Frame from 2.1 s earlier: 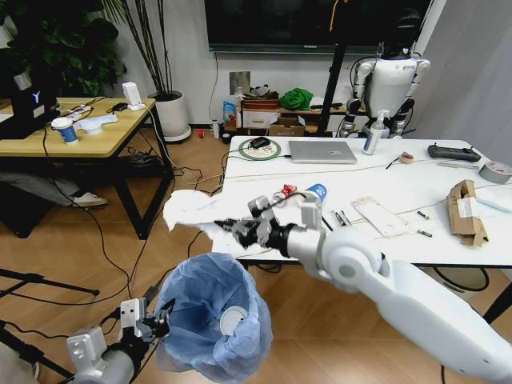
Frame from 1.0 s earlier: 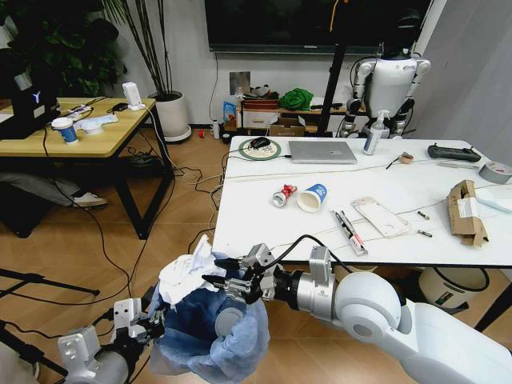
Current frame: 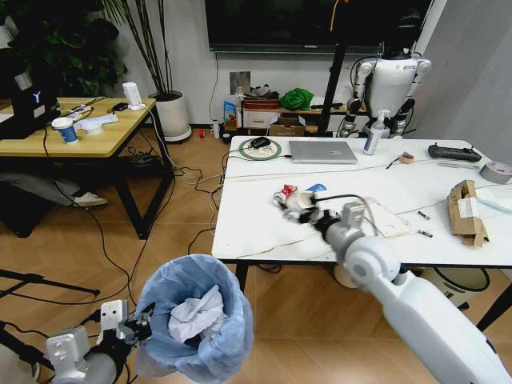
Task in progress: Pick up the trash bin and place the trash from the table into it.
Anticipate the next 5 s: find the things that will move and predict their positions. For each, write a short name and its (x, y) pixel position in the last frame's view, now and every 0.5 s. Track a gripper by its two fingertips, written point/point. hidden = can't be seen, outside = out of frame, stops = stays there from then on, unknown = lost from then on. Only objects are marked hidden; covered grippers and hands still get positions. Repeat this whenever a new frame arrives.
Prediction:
trash bin with blue liner: (194, 318) (206, 310) (206, 310) (206, 310) (206, 310) (208, 310) (210, 309) (210, 307) (208, 303) stops
crumpled white tissue: (197, 317) (209, 308) (208, 307) (208, 306) (209, 306) (211, 306) (214, 304) (214, 302) (211, 300) stops
blue paper cup: (313, 198) (313, 198) (313, 198) (313, 198) (313, 198) (300, 182) (236, 218) (197, 267) (216, 313) stops
robot's left gripper: (152, 305)/(152, 305) (165, 296)/(165, 295) (163, 295)/(163, 295) (162, 296)/(163, 296) (164, 295)/(164, 295) (166, 294)/(166, 294) (168, 294)/(168, 294) (169, 291)/(169, 291) (165, 290)/(165, 290) stops
robot's right gripper: (309, 199)/(282, 202) (348, 200)/(321, 201) (338, 199)/(313, 201) (329, 196)/(309, 198) (325, 195)/(318, 196) (320, 188)/(319, 188) (236, 195)/(236, 195) (212, 250)/(212, 250) (232, 248)/(223, 263) (255, 198)/(231, 216) (284, 193)/(260, 197)

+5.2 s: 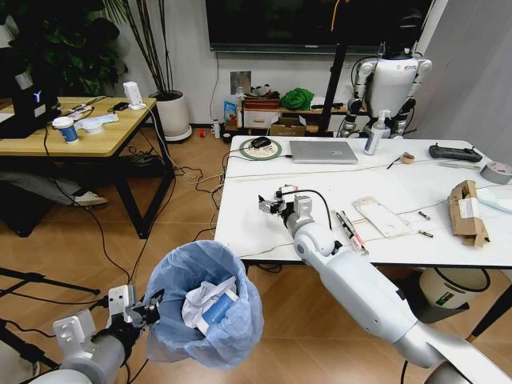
trash bin with blue liner: (205, 305) (206, 303) (206, 303) (206, 303) (207, 302) (208, 300) (209, 297) (209, 297) (210, 294) stops
crumpled white tissue: (207, 302) (209, 301) (208, 301) (209, 301) (210, 300) (212, 298) (213, 296) (213, 295) (214, 292) stops
blue paper cup: (217, 313) (218, 311) (218, 311) (219, 311) (220, 309) (222, 306) (223, 304) (224, 302) (226, 299) stops
crushed red soda can: (284, 195) (284, 195) (285, 194) (287, 186) (268, 187) (226, 216) (211, 258) (211, 281) (214, 297) stops
robot's left gripper: (161, 292)/(162, 292) (162, 290)/(163, 290) (162, 290)/(163, 290) (162, 290)/(162, 290) (164, 288)/(164, 288) (166, 286)/(166, 286) (166, 283)/(166, 283) (164, 284)/(165, 284) (167, 282)/(167, 282) stops
robot's right gripper: (285, 194)/(261, 197) (295, 192)/(272, 194) (290, 197)/(278, 198) (283, 199)/(283, 199) (280, 177)/(279, 177) (226, 235)/(225, 235) (220, 270)/(219, 271) (231, 252)/(221, 269) (321, 184)/(294, 192) (370, 250)/(342, 252) (360, 242)/(338, 243)

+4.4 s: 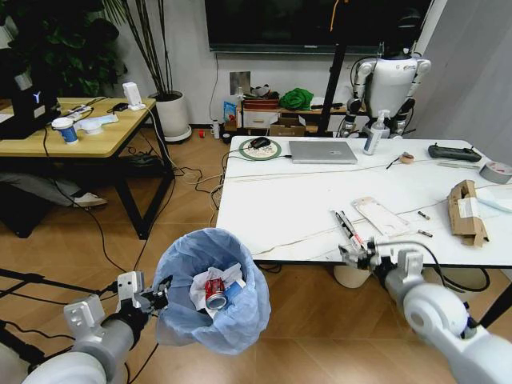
trash bin with blue liner: (212, 291) (211, 292) (210, 291) (215, 293) (227, 300) (230, 300) (225, 297) (221, 296) (220, 295) (224, 304) (227, 317)
crumpled white tissue: (215, 289) (214, 290) (214, 290) (218, 291) (230, 297) (234, 296) (228, 295) (224, 293) (223, 291) (226, 298) (229, 311)
blue paper cup: (228, 297) (227, 298) (226, 298) (231, 300) (241, 307) (244, 306) (239, 303) (236, 301) (235, 300) (239, 308) (243, 323)
crushed red soda can: (215, 294) (213, 295) (213, 295) (217, 297) (226, 305) (229, 304) (222, 303) (218, 301) (217, 298) (220, 306) (224, 321)
narrow pen package: (350, 232) (349, 232) (343, 231) (310, 229) (240, 227) (219, 238) (212, 263) (207, 269) (207, 267) (211, 275) (213, 288)
robot's left gripper: (170, 278)/(170, 278) (168, 280)/(168, 280) (168, 279)/(168, 279) (169, 278)/(169, 278) (185, 285)/(185, 285) (191, 282)/(191, 282) (183, 281)/(183, 281) (180, 281)/(180, 281) (180, 276)/(180, 276) (185, 281)/(185, 281) (188, 302)/(188, 302)
robot's right gripper: (369, 234)/(341, 236) (363, 243)/(338, 244) (351, 238)/(341, 239) (338, 219)/(338, 219) (256, 227)/(256, 227) (239, 251)/(239, 251) (251, 250)/(244, 263) (294, 196)/(272, 214) (417, 207)/(385, 210) (425, 268)/(390, 269) (416, 278)/(382, 279)

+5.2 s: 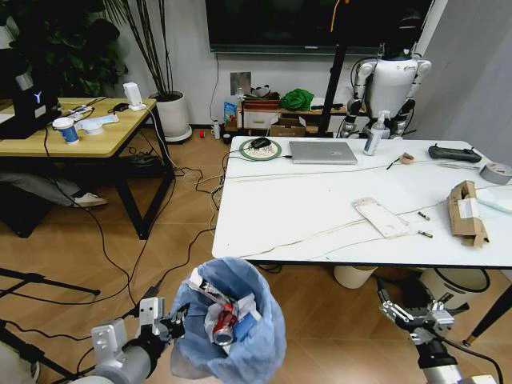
trash bin with blue liner: (228, 322) (227, 320) (229, 322) (230, 322) (231, 322) (232, 322) (232, 322) (231, 322) (225, 324) (219, 326) (218, 326)
crumpled white tissue: (230, 317) (229, 314) (231, 316) (232, 316) (233, 318) (234, 318) (234, 318) (232, 317) (226, 319) (220, 322) (219, 322)
crushed red soda can: (225, 327) (224, 323) (226, 325) (227, 326) (228, 327) (229, 327) (229, 327) (226, 326) (221, 329) (216, 331) (214, 331)
flat white plastic package: (381, 217) (381, 217) (366, 217) (354, 217) (342, 217) (330, 217) (318, 217) (313, 217) stops
small black battery: (425, 234) (425, 234) (408, 234) (396, 234) (383, 234) (370, 234) (358, 234) (353, 234) stops
robot's left gripper: (187, 306)/(187, 306) (186, 302)/(187, 302) (188, 303)/(188, 303) (189, 304)/(189, 304) (191, 305)/(191, 305) (191, 305)/(191, 305) (192, 305)/(192, 305) (190, 305)/(190, 305) (182, 314)/(182, 314) (178, 312)/(178, 312) (178, 311)/(178, 311)
robot's right gripper: (415, 280)/(382, 281) (410, 277)/(379, 277) (412, 278)/(381, 277) (415, 278)/(383, 277) (416, 278)/(384, 277) (416, 278)/(384, 277) (415, 278)/(384, 277) (404, 264)/(372, 269) (376, 222)/(347, 243) (356, 205)/(332, 228) (362, 210)/(338, 230)

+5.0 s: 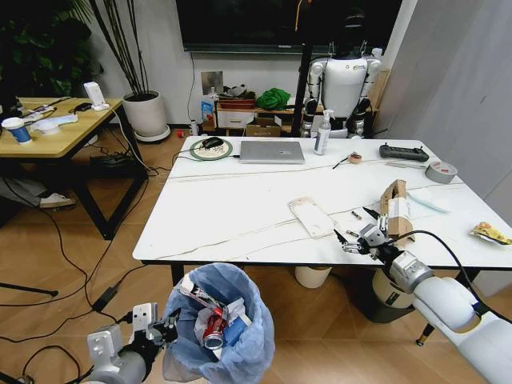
trash bin with blue liner: (218, 326) (216, 327) (213, 328) (214, 327) (214, 326) (214, 325) (214, 324) (218, 325) (224, 318) (229, 315) (240, 309)
crumpled white tissue: (219, 322) (217, 324) (214, 326) (215, 326) (216, 324) (217, 322) (216, 322) (221, 322) (228, 315) (233, 310) (244, 305)
blue paper cup: (234, 331) (232, 334) (229, 336) (230, 335) (231, 333) (231, 332) (231, 331) (234, 333) (241, 326) (245, 321) (256, 315)
crushed red soda can: (214, 331) (212, 334) (209, 335) (210, 334) (211, 333) (211, 331) (210, 331) (214, 331) (222, 322) (226, 317) (238, 311)
narrow pen package: (205, 297) (204, 297) (201, 299) (202, 298) (203, 297) (203, 295) (203, 295) (207, 295) (216, 288) (218, 285) (230, 278)
flat white plastic package: (313, 217) (313, 217) (313, 217) (313, 217) (313, 216) (314, 215) (316, 215) (313, 206) (304, 179) (239, 228) (231, 243)
robot's left gripper: (178, 311)/(178, 311) (180, 313)/(180, 313) (173, 312)/(173, 312) (175, 311)/(175, 311) (175, 309)/(175, 309) (176, 308)/(176, 308) (175, 307)/(175, 307) (179, 308)/(179, 308) (188, 297)/(188, 297) (191, 294)/(191, 294) (204, 284)/(204, 284)
robot's right gripper: (362, 210)/(338, 230) (353, 209)/(328, 226) (335, 210)/(311, 227) (338, 213)/(315, 229) (338, 212)/(316, 228) (332, 214)/(318, 223) (325, 221)/(324, 222) (327, 213)/(327, 214) (326, 193)/(326, 193) (277, 238)/(277, 238) (259, 258)/(259, 258)

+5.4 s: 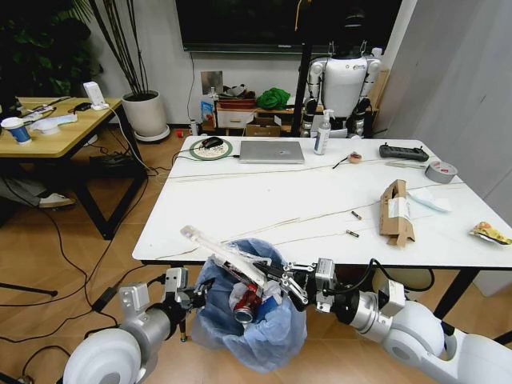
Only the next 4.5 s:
trash bin with blue liner: (250, 305) (242, 308) (234, 315) (235, 313) stops
blue paper cup: (266, 310) (259, 313) (251, 322) (252, 319) stops
crushed red soda can: (248, 306) (237, 310) (226, 319) (227, 317) stops
flat white plastic package: (225, 255) (232, 281) (229, 290) (229, 288) stops
small black battery: (353, 234) (353, 234) (353, 234) (353, 234) (353, 234) (353, 234) (353, 234) (353, 234) (351, 234) (306, 220)
robot's left gripper: (212, 281)/(212, 281) (205, 283)/(205, 283) (198, 292)/(198, 292) (198, 289)/(198, 289) stops
robot's right gripper: (257, 264)/(257, 264) (263, 264)/(259, 275) (292, 209)/(272, 232) (346, 202)/(320, 213) (357, 223)/(334, 234) (366, 228)/(343, 237) (363, 230)/(343, 238) (357, 234)/(347, 238) (353, 239)/(352, 239) (316, 222)/(316, 222)

